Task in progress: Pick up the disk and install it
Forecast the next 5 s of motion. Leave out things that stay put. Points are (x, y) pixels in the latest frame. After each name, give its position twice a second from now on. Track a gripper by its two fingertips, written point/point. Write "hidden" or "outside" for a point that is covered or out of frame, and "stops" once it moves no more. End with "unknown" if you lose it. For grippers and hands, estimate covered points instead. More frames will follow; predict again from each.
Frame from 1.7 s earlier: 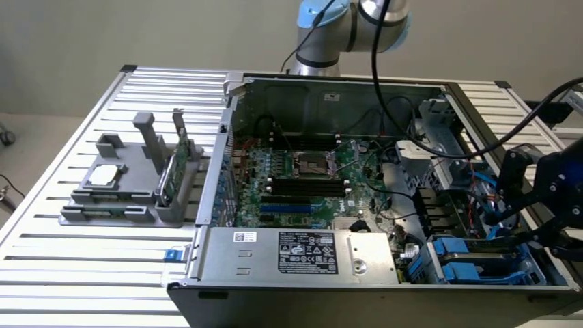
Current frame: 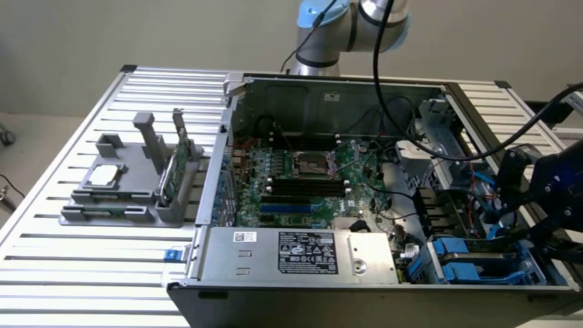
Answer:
gripper: (504, 241)/(491, 222) (499, 237)/(491, 225) (495, 236)/(488, 225) (490, 233)/(486, 227) (488, 231)/(485, 226) (490, 229)/(487, 224) (492, 228)/(489, 223) (492, 228)/(489, 223) (492, 230)/(489, 225) (492, 235)/(490, 229) (493, 238)/(490, 232)

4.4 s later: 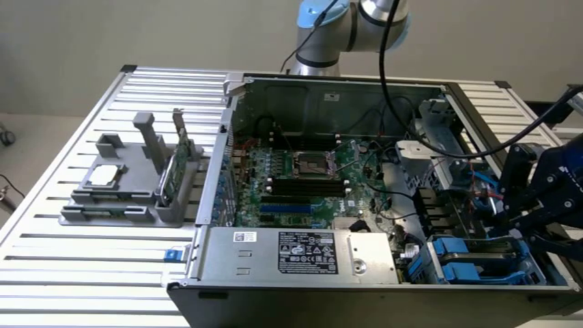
gripper: (492, 234)/(490, 228) (493, 237)/(490, 232) (494, 242)/(491, 236) (496, 247)/(492, 242) (494, 248)/(491, 243) (491, 245)/(488, 239) stops

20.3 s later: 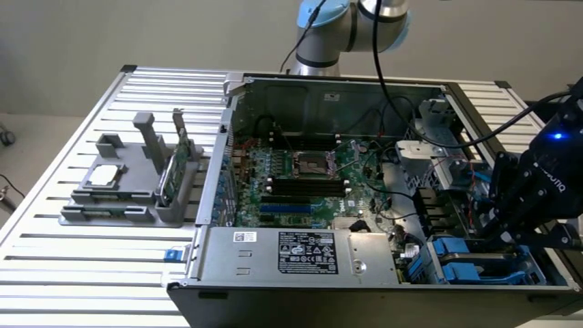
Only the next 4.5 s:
gripper: (489, 245)/(487, 240) (487, 246)/(484, 241) (487, 246)/(484, 241) (487, 246)/(484, 241) (492, 246)/(486, 235) (497, 242)/(491, 231) (499, 240)/(493, 229) (498, 237)/(496, 234) stops

